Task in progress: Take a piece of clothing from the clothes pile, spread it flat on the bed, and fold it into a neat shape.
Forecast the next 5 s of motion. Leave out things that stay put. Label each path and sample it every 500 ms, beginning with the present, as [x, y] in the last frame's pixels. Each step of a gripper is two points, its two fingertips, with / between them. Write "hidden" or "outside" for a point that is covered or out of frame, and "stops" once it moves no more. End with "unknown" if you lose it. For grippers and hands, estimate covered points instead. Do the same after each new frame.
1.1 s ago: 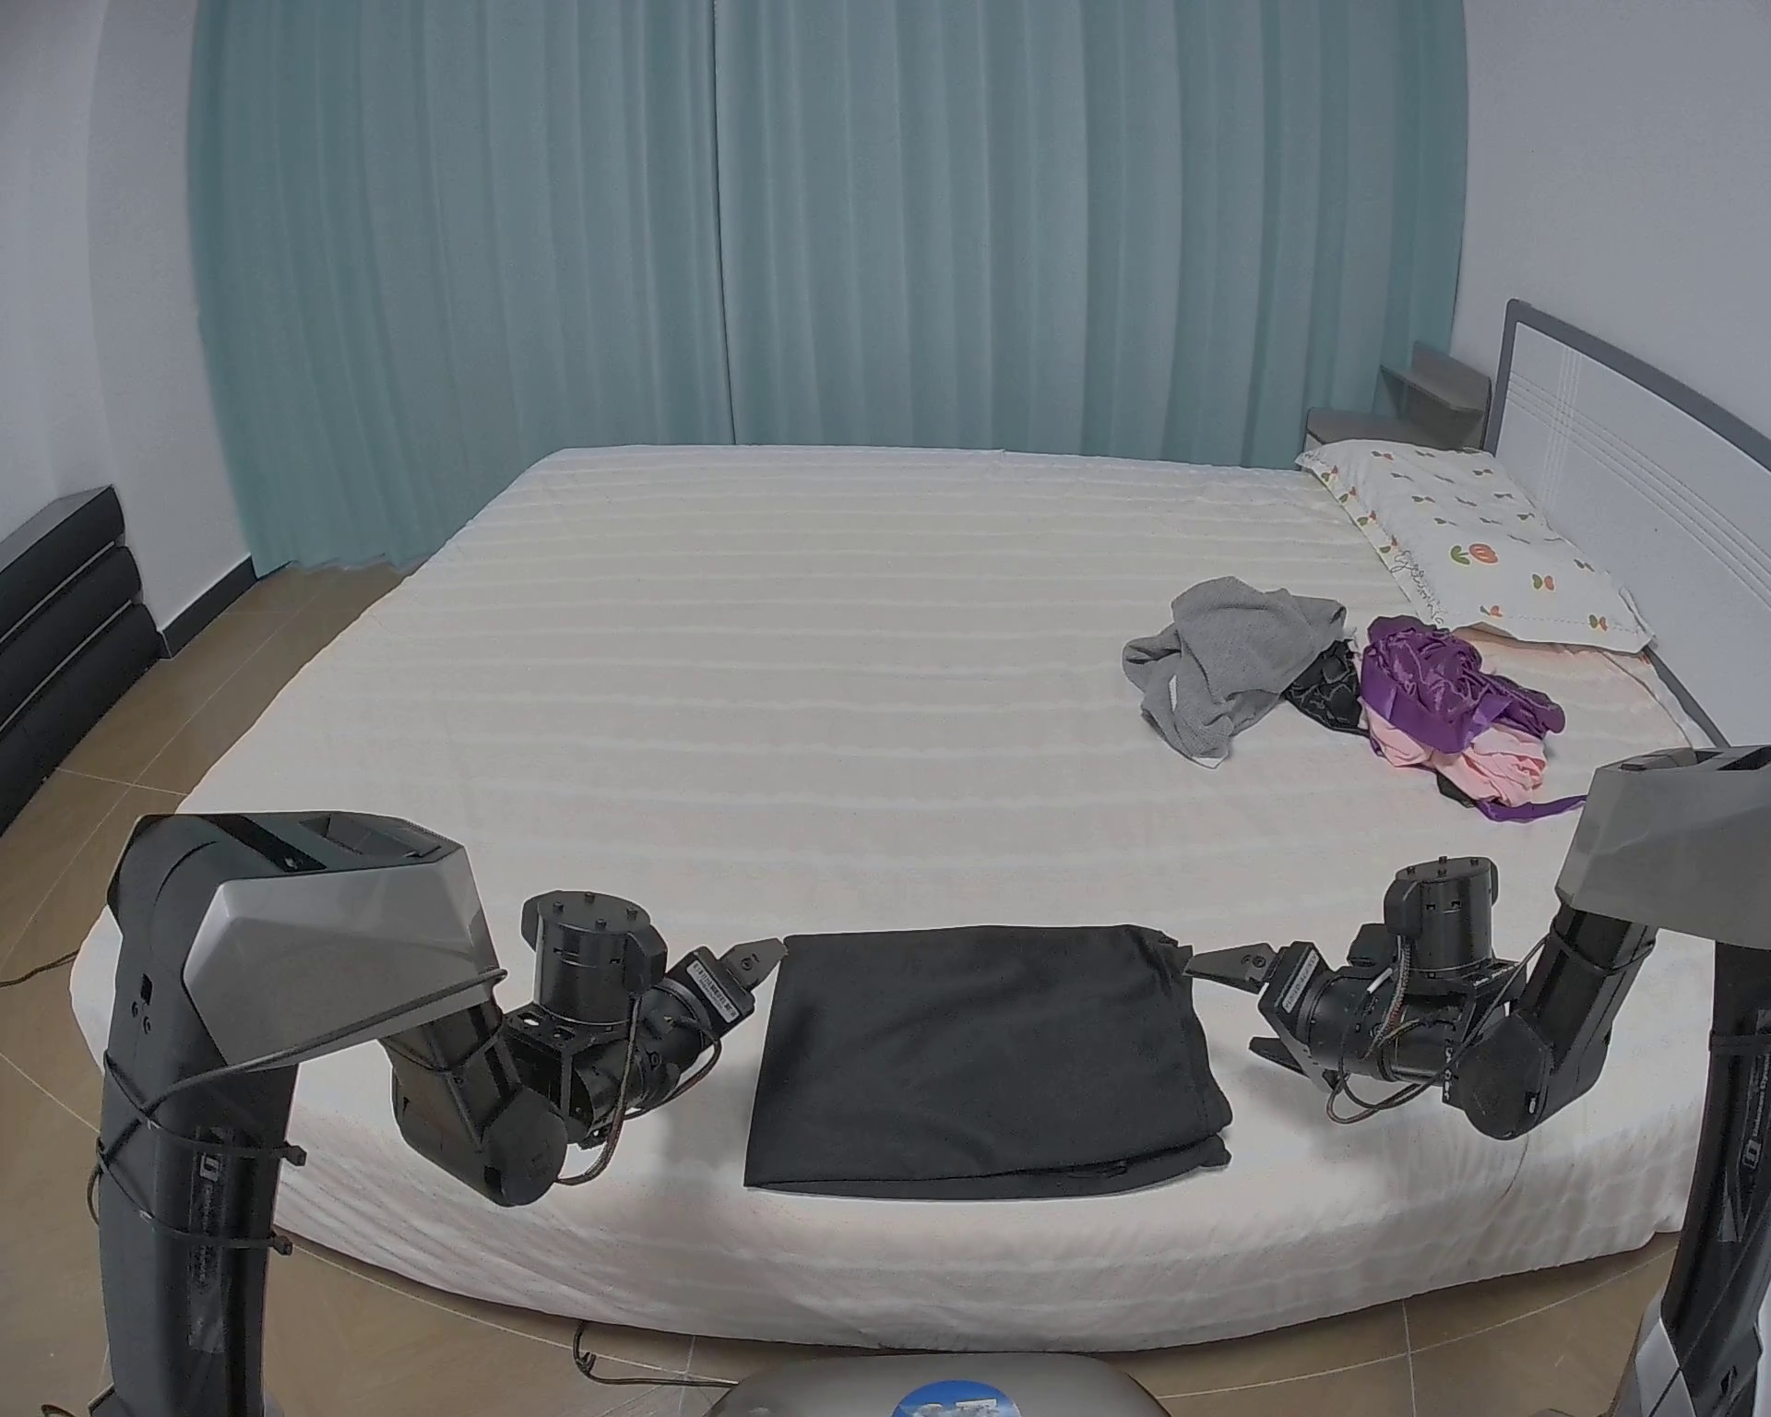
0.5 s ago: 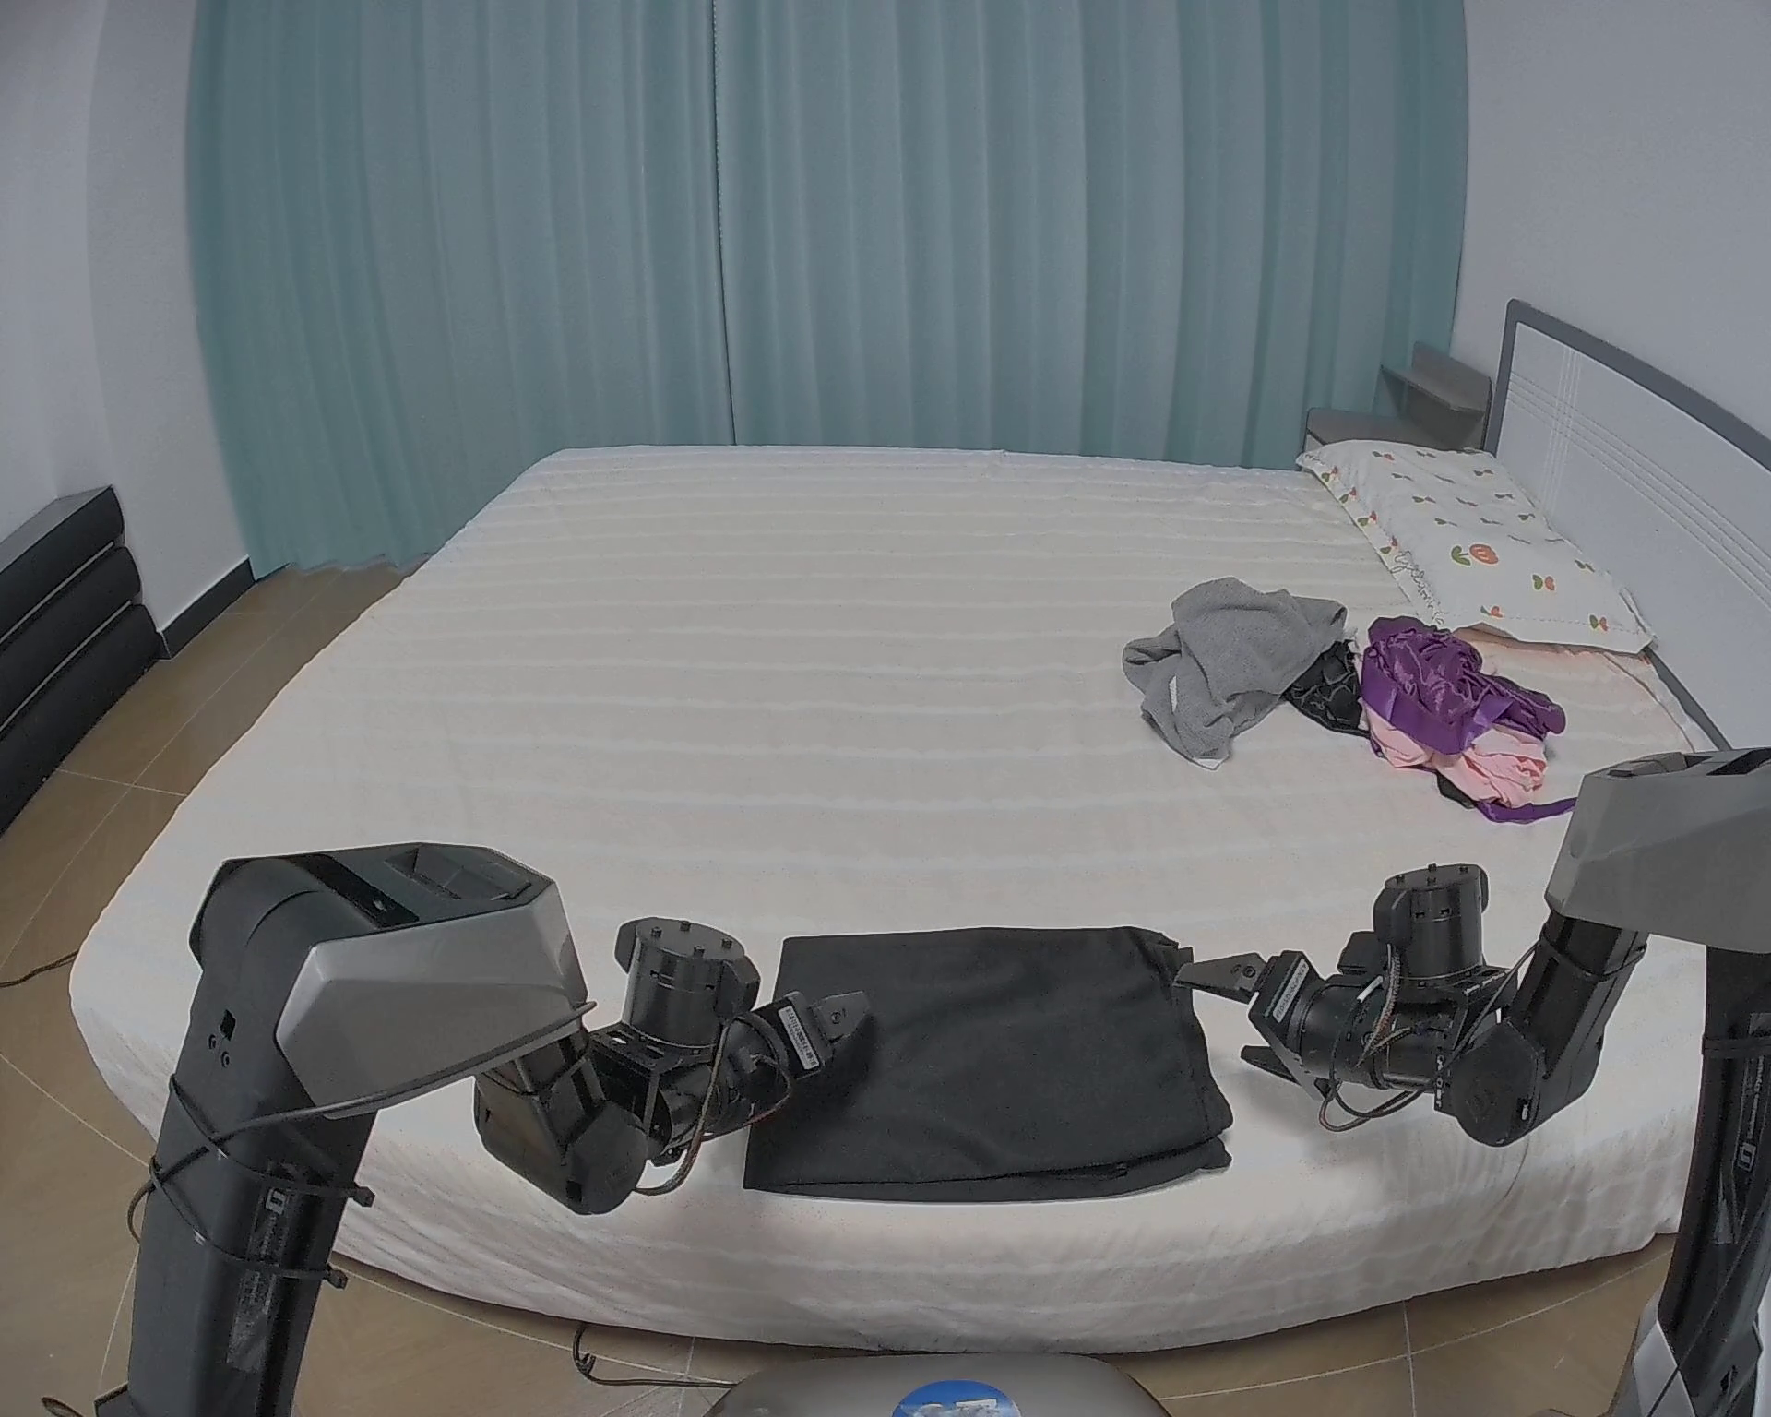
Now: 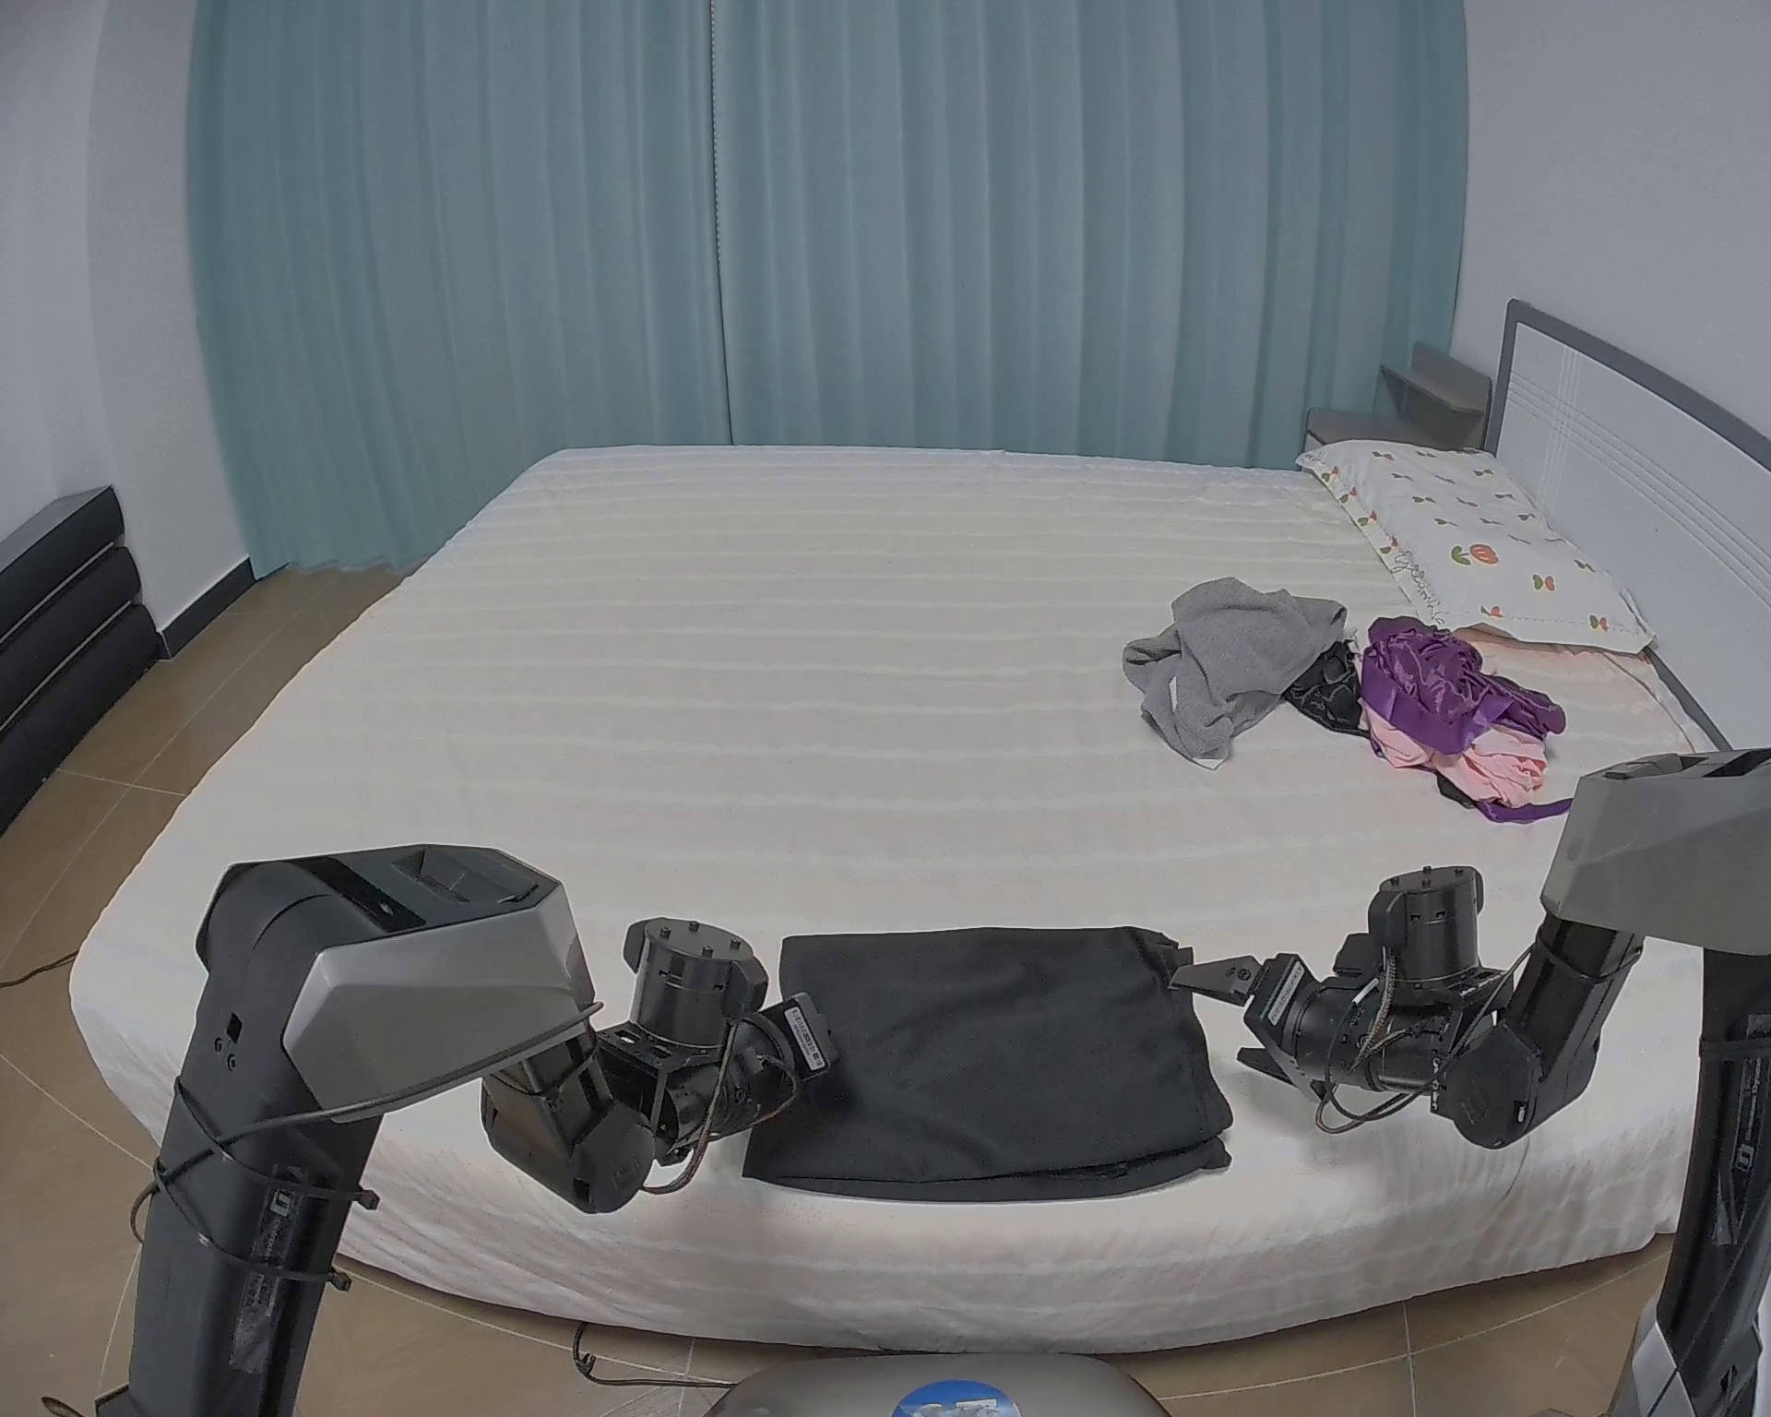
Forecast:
robot's left gripper: [800, 1032]/[819, 1023] [792, 1030]/[800, 1026] [788, 1024]/[796, 1020] [784, 1016]/[792, 1011] [779, 1015]/[786, 1011] [776, 1017]/[784, 1012] [770, 1008]/[778, 1004] [770, 1005]/[778, 1000] [772, 1009]/[779, 1004] [726, 1039]/[821, 977] [695, 1018]/[776, 941]

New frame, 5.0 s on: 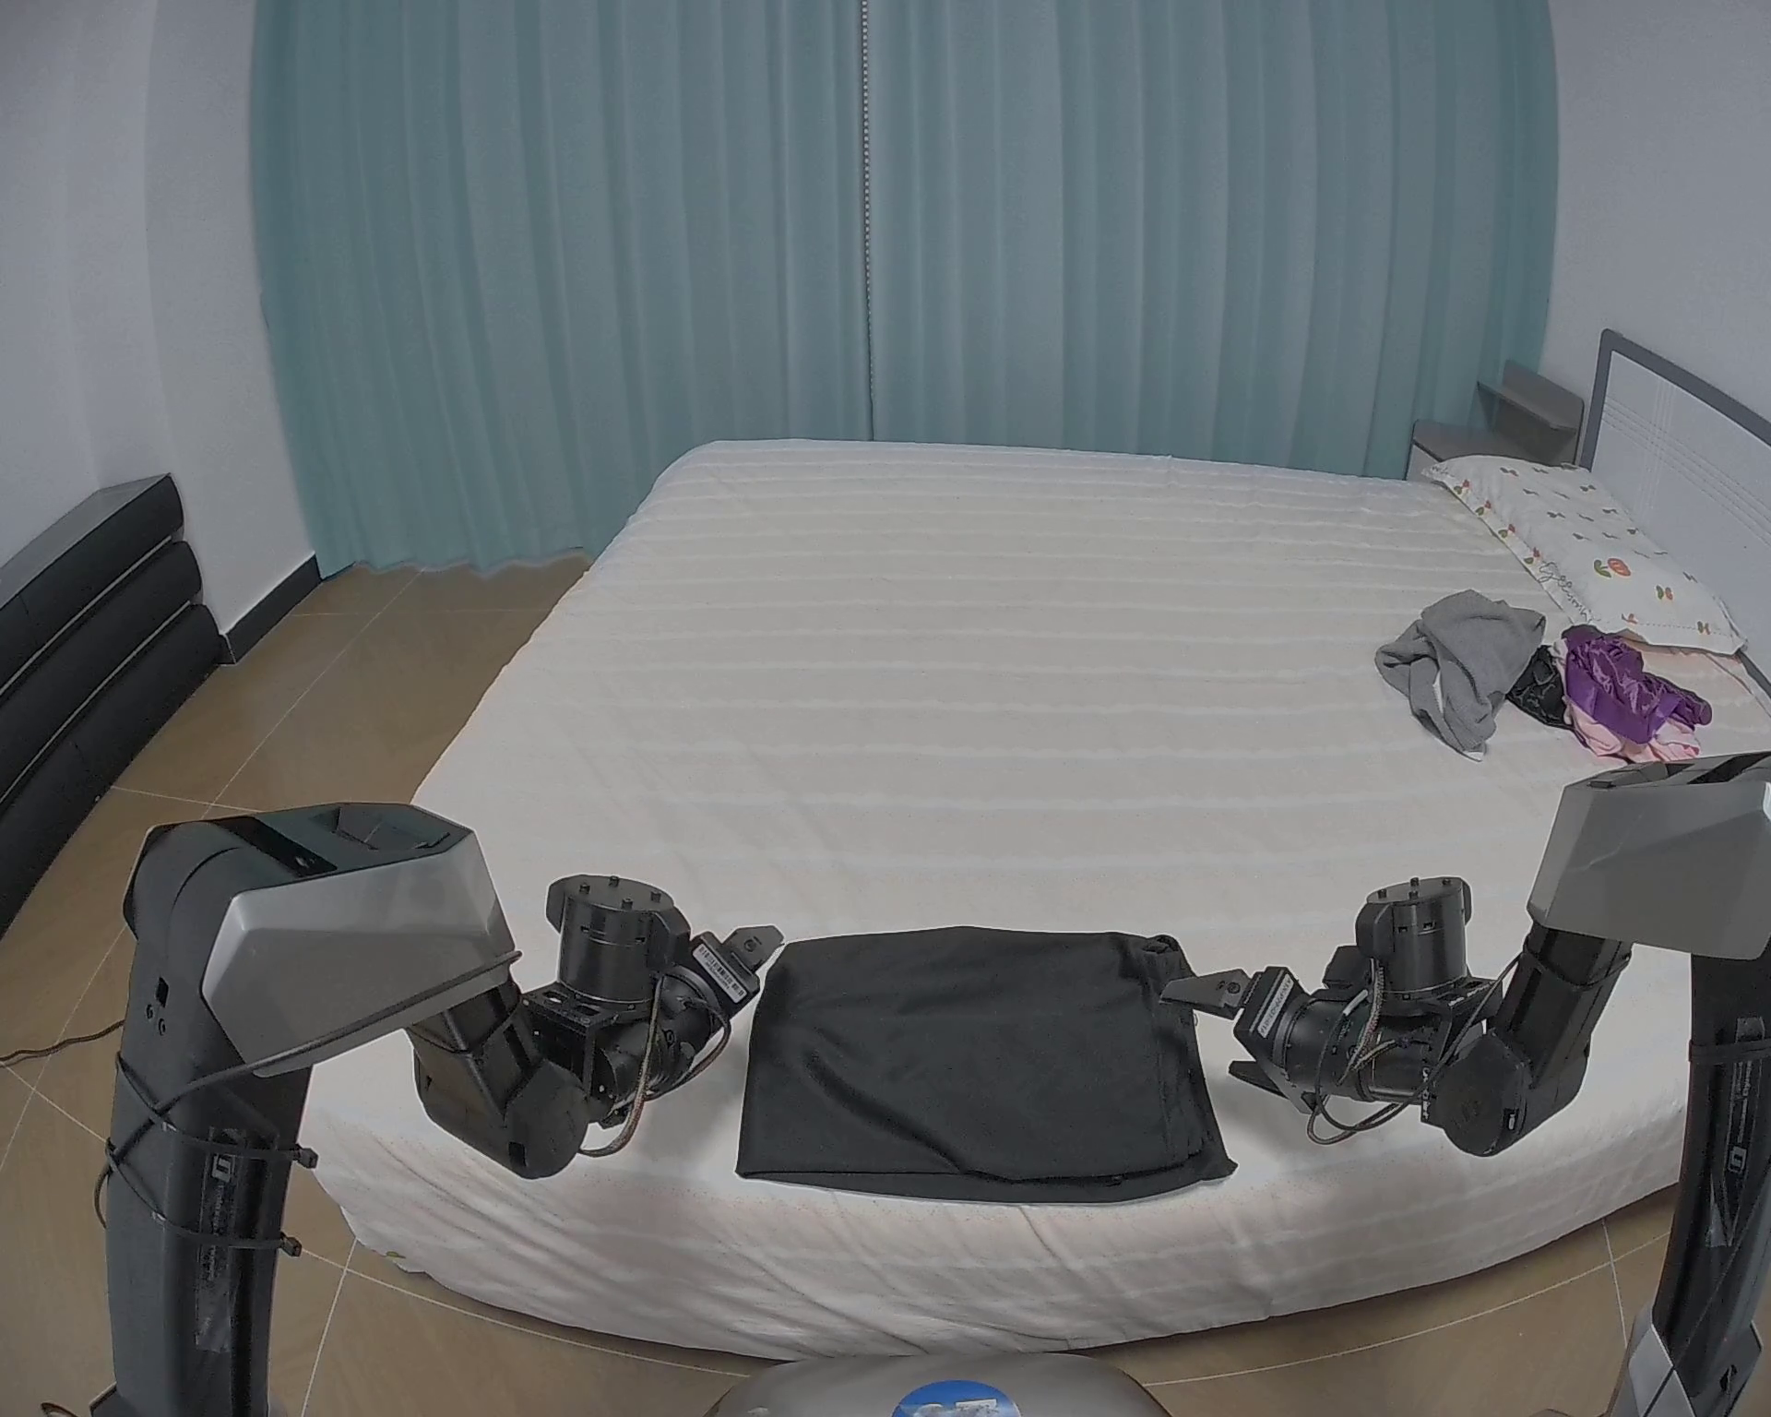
robot's left gripper: [695, 1018]/[776, 941] [649, 1002]/[722, 917] [571, 971]/[652, 882] [429, 898]/[524, 809] [217, 814]/[326, 734] [62, 823]/[172, 770] [30, 990]/[146, 994] outside/[30, 1077] outside outside/[38, 1121] [83, 1158]/[209, 1253]
robot's right gripper: [1169, 995]/[1234, 1067] [1169, 973]/[1230, 1051] [1206, 916]/[1274, 995] [1275, 840]/[1363, 894] [1386, 799]/[1484, 830] [1510, 821]/[1606, 829] [1585, 936]/[1685, 912] [1693, 1060]/outside outside outside [1679, 1156]/outside

